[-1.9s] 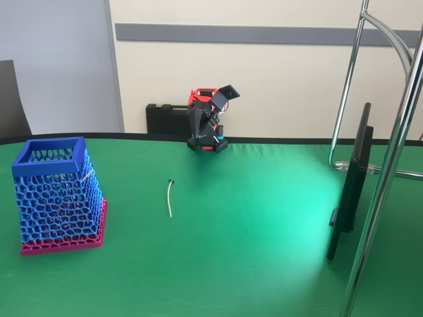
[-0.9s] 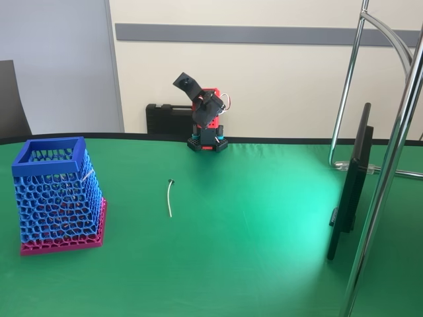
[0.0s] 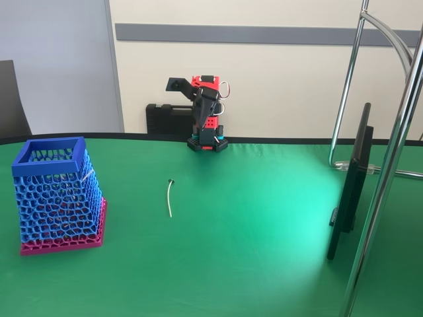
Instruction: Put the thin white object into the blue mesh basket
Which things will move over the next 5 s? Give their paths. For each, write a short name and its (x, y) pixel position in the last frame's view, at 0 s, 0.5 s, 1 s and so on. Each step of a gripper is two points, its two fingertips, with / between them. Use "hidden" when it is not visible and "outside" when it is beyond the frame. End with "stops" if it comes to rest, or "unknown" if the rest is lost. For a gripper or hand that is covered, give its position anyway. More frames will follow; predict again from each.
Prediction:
gripper: (202, 131)/(202, 131) (206, 123)/(206, 122) (208, 134)/(208, 134) (201, 142)/(201, 142) (189, 151)/(189, 151) (177, 162)/(177, 162) (168, 168)/(168, 168) (171, 176)/(171, 176) (169, 179)/(172, 179) (171, 182)/(175, 183) (170, 183)/(175, 184)

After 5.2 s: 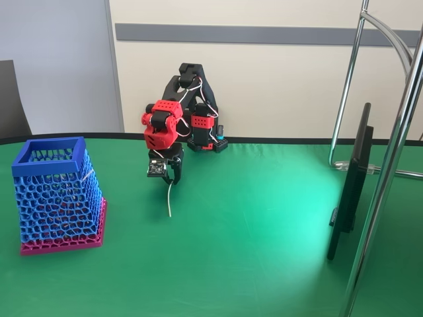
thin white zip tie: (169, 197) (170, 197) (169, 197) (162, 193) (150, 180) (134, 164) (110, 134) (88, 97) (80, 93) (83, 87) (56, 76)
gripper: (170, 184)/(175, 184) (170, 184)/(173, 184) (170, 184)/(171, 184) (167, 185)/(168, 185) (158, 182)/(159, 182) (139, 166)/(141, 166) (118, 142)/(119, 142) (98, 114)/(99, 114) (104, 114)/(104, 114) (114, 103)/(114, 102) (74, 93)/(74, 93)

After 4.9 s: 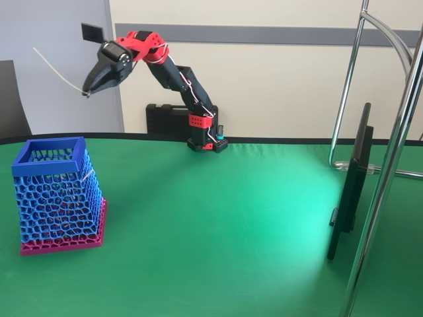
thin white zip tie: (59, 75) (44, 81) (23, 96) (20, 116) (30, 120) (43, 119) (48, 141) (59, 198) stops
gripper: (81, 92)/(81, 91) (61, 104)/(61, 104) (39, 119)/(39, 119) (35, 144)/(36, 140) (49, 146)/(49, 142) (62, 144)/(65, 143) (67, 144)/(71, 144) (87, 140)/(92, 139) (124, 131)/(127, 130) (170, 132)/(170, 132) (187, 138)/(187, 138)

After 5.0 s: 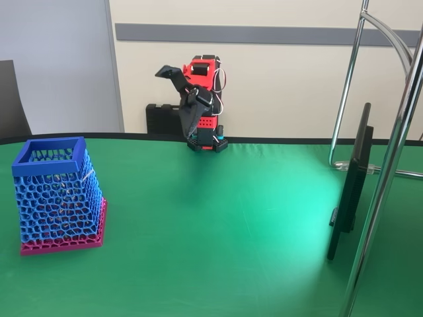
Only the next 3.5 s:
gripper: (187, 138)/(187, 138) (195, 146)/(195, 146) (196, 151)/(196, 151) (198, 158)/(198, 158) (198, 161)/(200, 159) (200, 160)/(200, 160) stops

